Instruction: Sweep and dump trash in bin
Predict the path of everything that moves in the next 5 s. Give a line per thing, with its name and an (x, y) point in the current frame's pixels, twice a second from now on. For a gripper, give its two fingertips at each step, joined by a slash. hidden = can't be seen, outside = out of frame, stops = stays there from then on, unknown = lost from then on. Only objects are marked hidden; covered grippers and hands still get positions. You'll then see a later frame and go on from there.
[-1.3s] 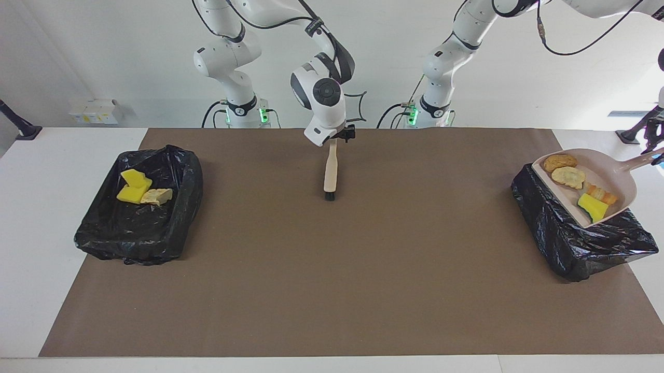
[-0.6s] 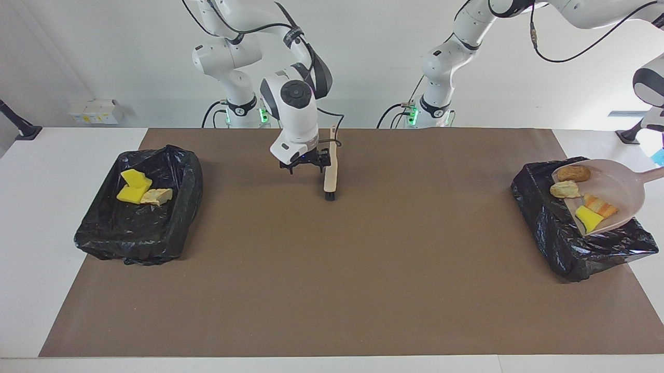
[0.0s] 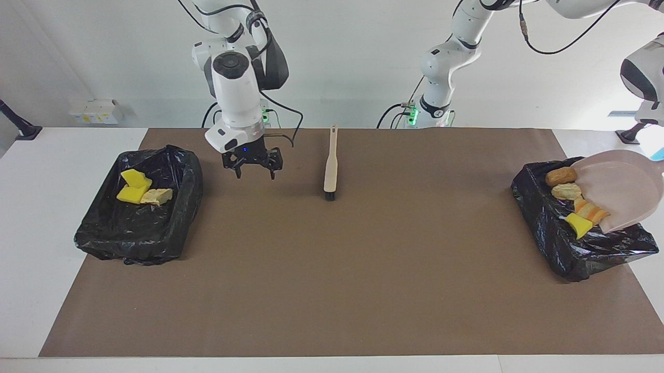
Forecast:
beige dustpan: (621, 189) (635, 174) (622, 172) (562, 178) (504, 190) (454, 207) (402, 235) (363, 261) (368, 263) stops
robot's left gripper: outside outside outside (618, 127)/(627, 136) (541, 135)/(552, 140) (474, 151)/(485, 154) (395, 183)/(406, 184) (357, 211)/(367, 212) (353, 208)/(370, 205) (388, 203)/(418, 197) (457, 202)/(488, 199)
robot's right gripper: (240, 176)/(271, 177) (212, 167)/(245, 170) (186, 154)/(222, 155) (163, 140)/(198, 144) (157, 138)/(193, 142) (144, 133)/(180, 138) (148, 133)/(184, 138) stops

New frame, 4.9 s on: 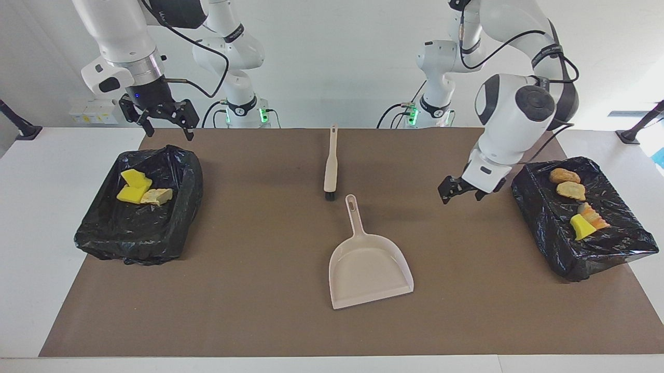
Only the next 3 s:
robot's left gripper: (446, 202)/(476, 199) (497, 191)/(530, 192) (514, 170)/(547, 173) (513, 158)/(547, 160) (502, 158)/(537, 161) (504, 155)/(539, 157) (507, 149)/(543, 152)

